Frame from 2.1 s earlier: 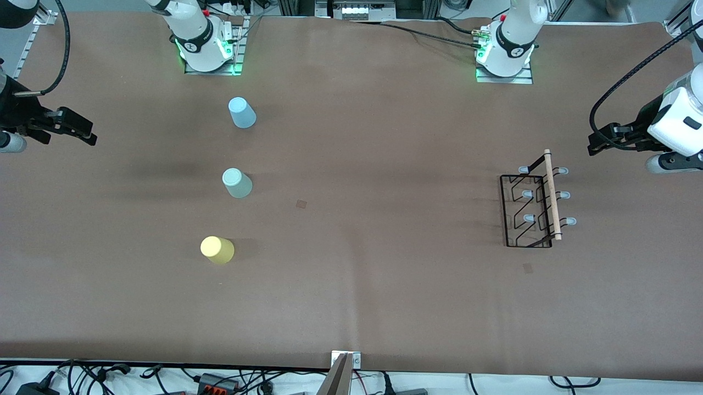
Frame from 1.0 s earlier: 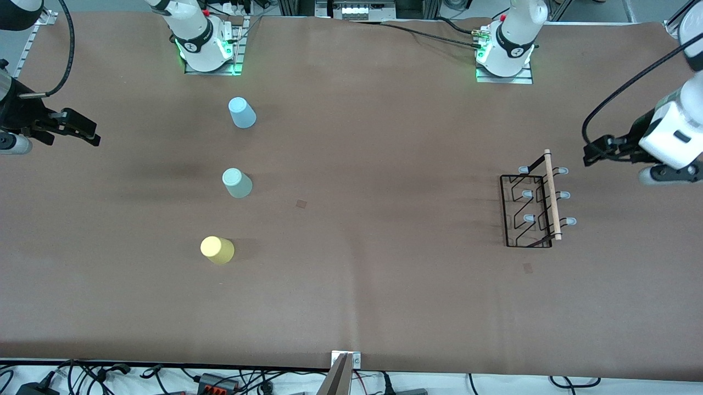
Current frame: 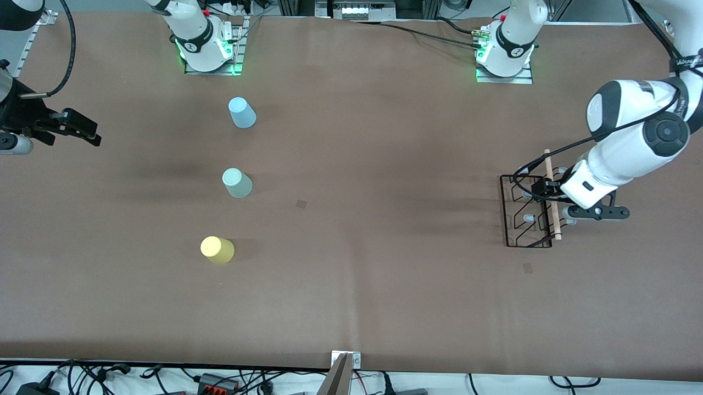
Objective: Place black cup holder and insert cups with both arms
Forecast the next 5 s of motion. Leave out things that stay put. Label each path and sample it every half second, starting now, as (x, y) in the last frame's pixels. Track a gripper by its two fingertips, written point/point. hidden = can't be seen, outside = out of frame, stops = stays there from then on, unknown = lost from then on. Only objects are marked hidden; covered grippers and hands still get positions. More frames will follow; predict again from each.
black wire cup holder with wooden handle: (534, 205) (534, 205) (534, 205) (531, 205) (510, 203) (455, 194) (390, 186) (362, 175) (361, 170) stops
pale green cup: (237, 183) (237, 183) (237, 183) (237, 183) (237, 183) (237, 183) (237, 183) (236, 184) (231, 190) (261, 171) (291, 152)
robot's left gripper: (536, 197)/(569, 198) (536, 197)/(560, 198) (539, 197)/(555, 198) (547, 198)/(552, 198) (523, 194)/(529, 195) (462, 178)/(468, 180) (392, 172)/(397, 173) (361, 163)/(367, 164) (353, 157)/(359, 158) (356, 163)/(377, 164) (450, 181)/(489, 181)
robot's right gripper: (55, 142)/(97, 143) (63, 147)/(104, 149) (125, 171)/(161, 169) (187, 188)/(220, 184) (205, 182)/(235, 179) (216, 179)/(244, 177) (219, 179)/(247, 177) (224, 179)/(243, 178) (214, 182)/(236, 180) (217, 182)/(239, 180) (262, 155)/(285, 152)

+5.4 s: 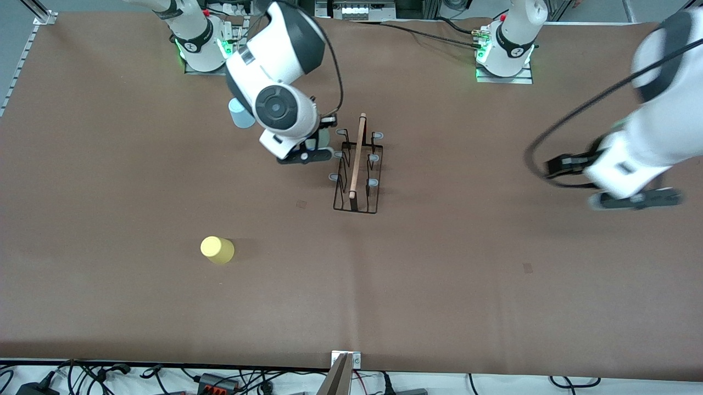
pale green cup: (317, 136) (332, 127) (335, 132) (337, 134) (339, 136) (341, 137) hidden (341, 140) stops
robot's left gripper: (553, 174)/(597, 171) (581, 167)/(622, 164) (588, 161)/(631, 158) stops
robot's right gripper: (302, 127)/(324, 125) (314, 117)/(337, 115) (317, 121)/(339, 119) (321, 118)/(343, 117) (323, 120)/(345, 118) (326, 121)/(347, 119) (325, 127)/(352, 126) (286, 153)/(319, 159) (199, 219)/(231, 229) (192, 246)/(223, 252) (192, 249)/(223, 251)

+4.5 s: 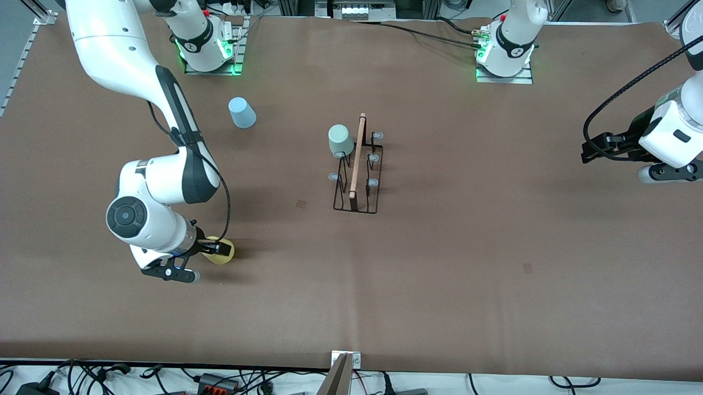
yellow cup: (218, 249) (218, 249) (218, 251) (248, 229) (294, 200) (331, 179) (333, 181) stops
robot's right gripper: (192, 246)/(223, 252) (192, 249)/(223, 251) (201, 251)/(222, 252) (223, 234)/(247, 232) (285, 190)/(309, 188) (313, 176)/(336, 175) (317, 179)/(340, 178) (318, 181)/(340, 180) (323, 180)/(345, 179) (320, 181)/(349, 180) (289, 192)/(324, 194)

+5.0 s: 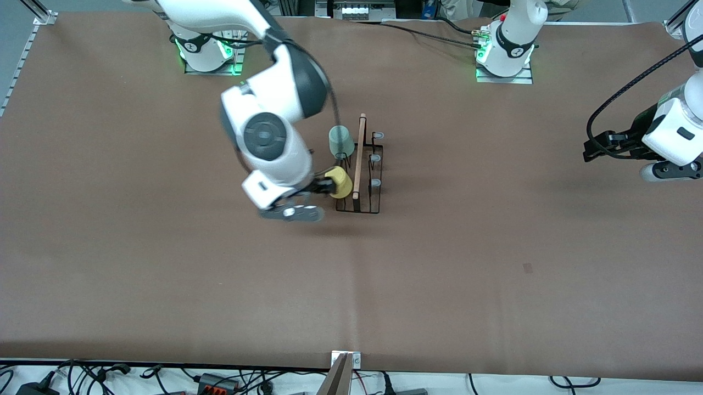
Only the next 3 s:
robot's right gripper: (289, 192)/(324, 194) (196, 218)/(235, 221) (141, 215)/(181, 220) (54, 198)/(94, 203) (37, 178)/(80, 181) (51, 154)/(93, 156) (51, 136)/(93, 137)

